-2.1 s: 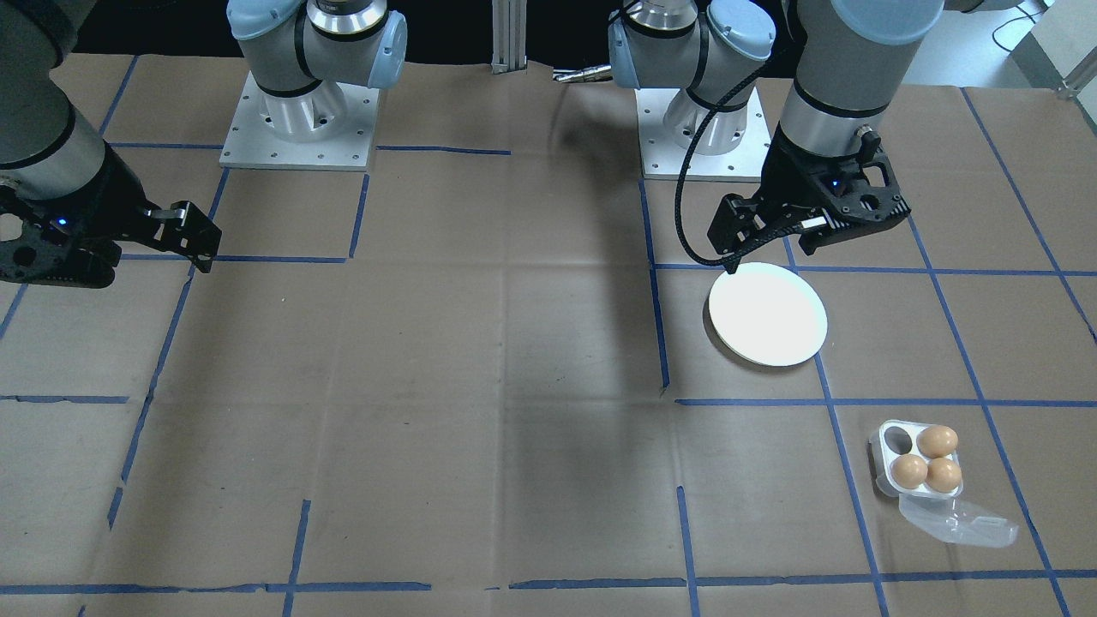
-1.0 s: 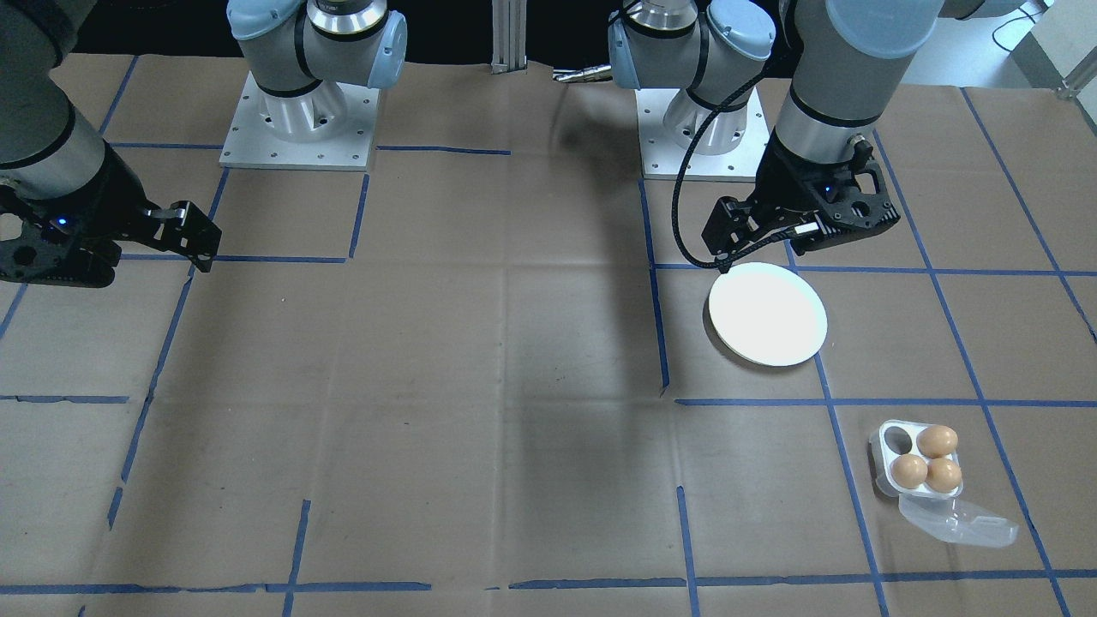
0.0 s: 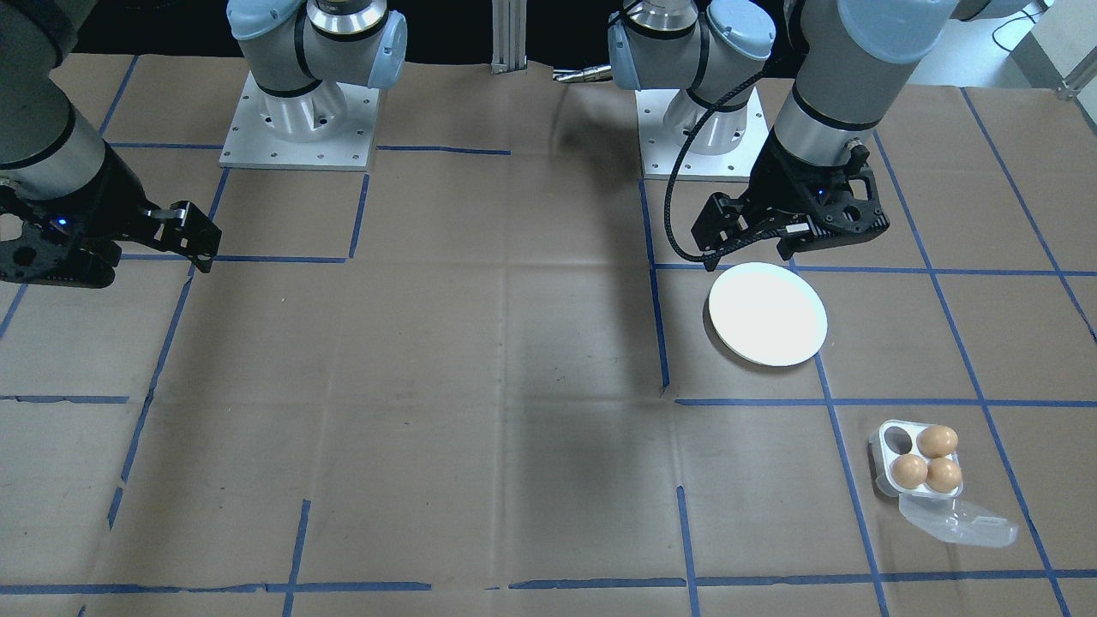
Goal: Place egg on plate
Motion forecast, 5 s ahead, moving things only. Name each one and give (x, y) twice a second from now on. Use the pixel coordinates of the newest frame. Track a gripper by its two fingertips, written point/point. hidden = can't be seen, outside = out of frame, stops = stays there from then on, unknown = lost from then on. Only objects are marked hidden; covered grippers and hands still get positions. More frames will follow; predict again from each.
robot's left gripper: (781, 255)/(711, 265) (782, 255)/(712, 264) (869, 258)/(810, 280) (945, 278)/(894, 311) (985, 356)/(926, 367) (977, 400)/(921, 395) (983, 418)/(929, 414) (980, 425)/(928, 421) (978, 432)/(927, 428) stops

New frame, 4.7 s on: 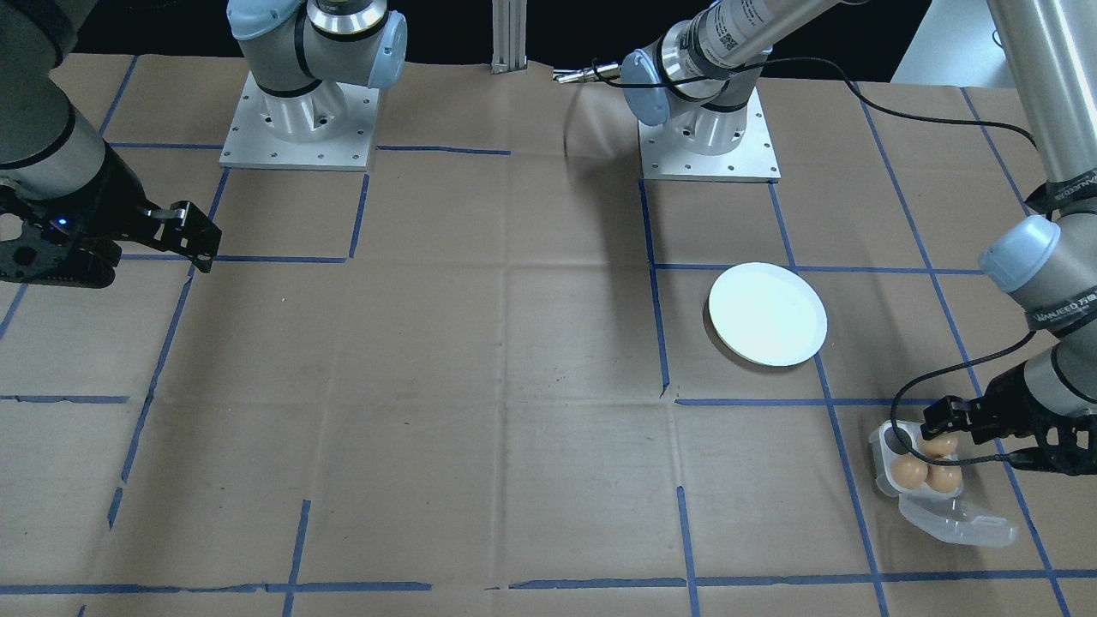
brown egg: (938, 440) (939, 444) (941, 447) (943, 449) (941, 442) (902, 400) (863, 358) (819, 335) (770, 330) (745, 331) (751, 339)
robot's left gripper: (976, 438)/(928, 434) (972, 443)/(924, 439) (957, 445)/(923, 441) (950, 446)/(940, 445) (951, 447)/(950, 447) (957, 438)/(957, 438) (900, 376)/(900, 376) (824, 308)/(777, 315) (815, 307)/(764, 315) (889, 351)/(829, 347) (977, 418)/(911, 386)

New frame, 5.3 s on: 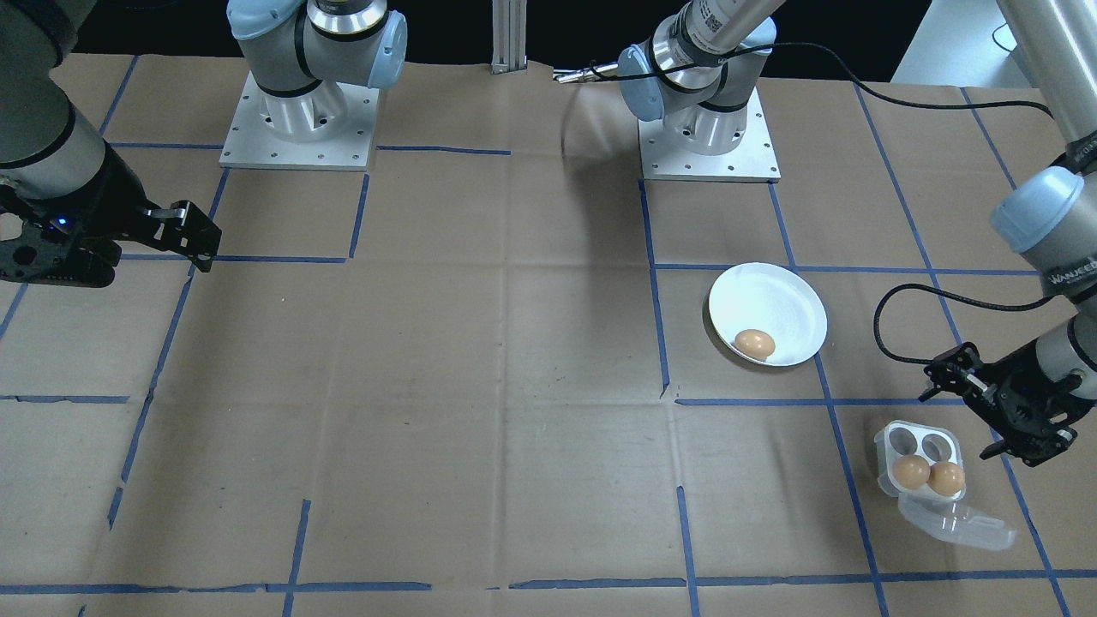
brown egg: (946, 478) (946, 478) (946, 478) (946, 478) (946, 478) (946, 478) (946, 478) (945, 477) (947, 474) (956, 465) (965, 457)
robot's left gripper: (985, 450)/(928, 399) (983, 488)/(947, 423) (982, 508)/(953, 443) (969, 507)/(943, 445) (960, 504)/(937, 446) (950, 496)/(933, 447) (957, 498)/(937, 447) (956, 499)/(937, 448) (947, 484)/(939, 462) (958, 471)/(954, 459) (973, 465)/(969, 455)

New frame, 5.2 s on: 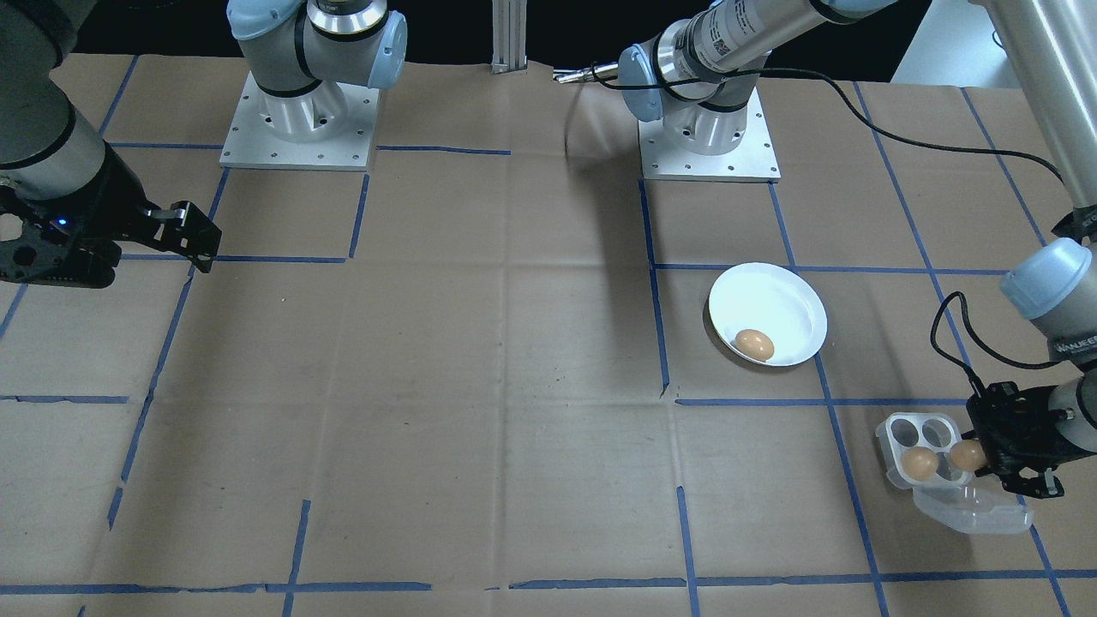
brown egg: (754, 344) (754, 344) (754, 344) (754, 344) (747, 337) (741, 329) (729, 320) stops
brown egg: (968, 454) (944, 409) (863, 359) (786, 312) (760, 302) (734, 293) stops
robot's left gripper: (978, 458)/(975, 450) (956, 413)/(954, 406) (884, 351)/(882, 345) (797, 339)/(785, 281) (766, 338)/(755, 279) (801, 356)/(782, 297) (842, 373)/(800, 332) (899, 382)/(848, 376) (962, 420)/(907, 434) (968, 456)/(915, 464) (950, 456)/(901, 462)

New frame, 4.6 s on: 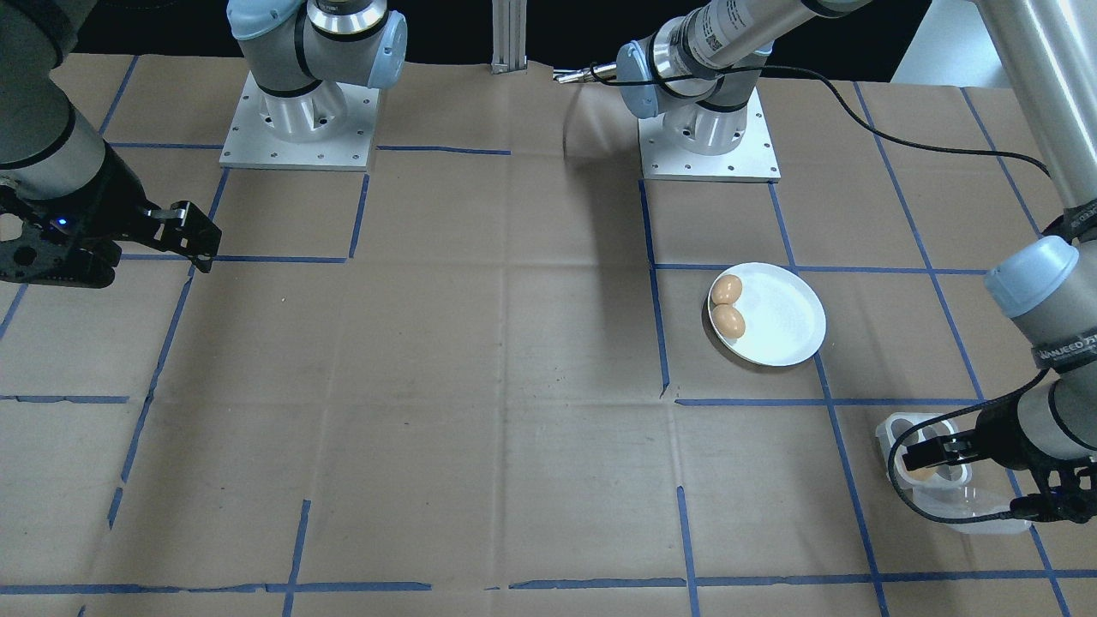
brown egg: (920, 463) (920, 463) (920, 463) (921, 463) (925, 462) (931, 455) (892, 412) (833, 353) (796, 324) (778, 316) (786, 319)
robot's left gripper: (965, 456)/(912, 464) (948, 457)/(900, 462) (946, 456)/(903, 462) (943, 458)/(909, 463) (930, 458)/(916, 460) (929, 455)/(928, 455) (929, 425)/(929, 425) (854, 355)/(854, 355) (780, 310)/(780, 311) (785, 308)/(775, 311) (824, 304)/(775, 319)

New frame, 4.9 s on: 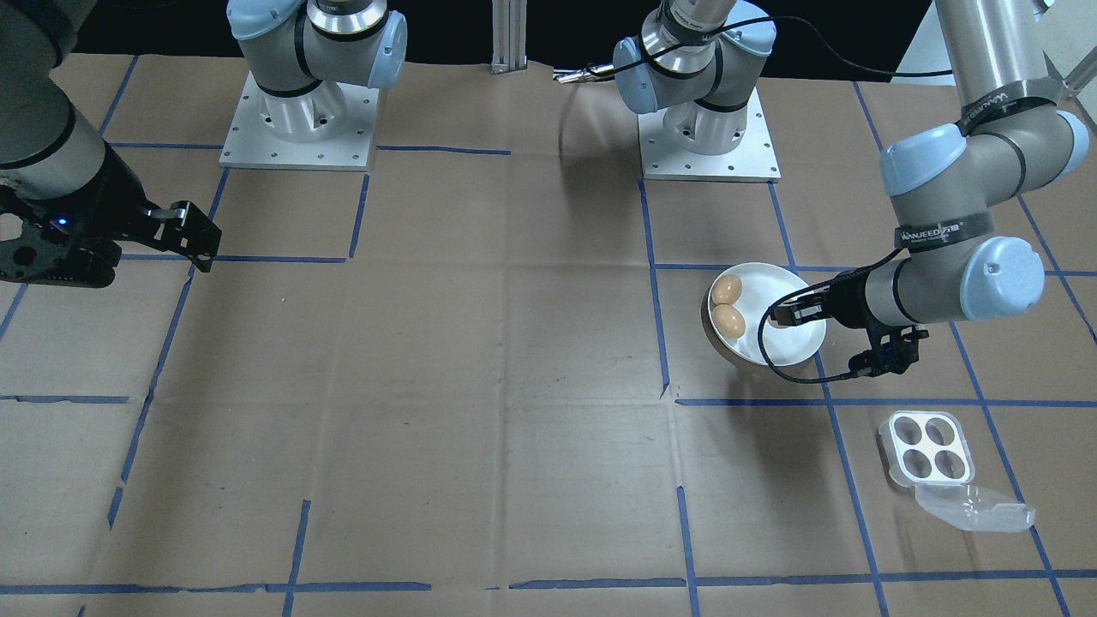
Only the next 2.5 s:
brown egg: (783, 317) (792, 325) (800, 333) stops
robot's left gripper: (818, 302)/(770, 318) (856, 311)/(803, 328) (918, 365)/(852, 383) (842, 366)/(761, 372) (796, 297)/(713, 300) (819, 260)/(734, 268)

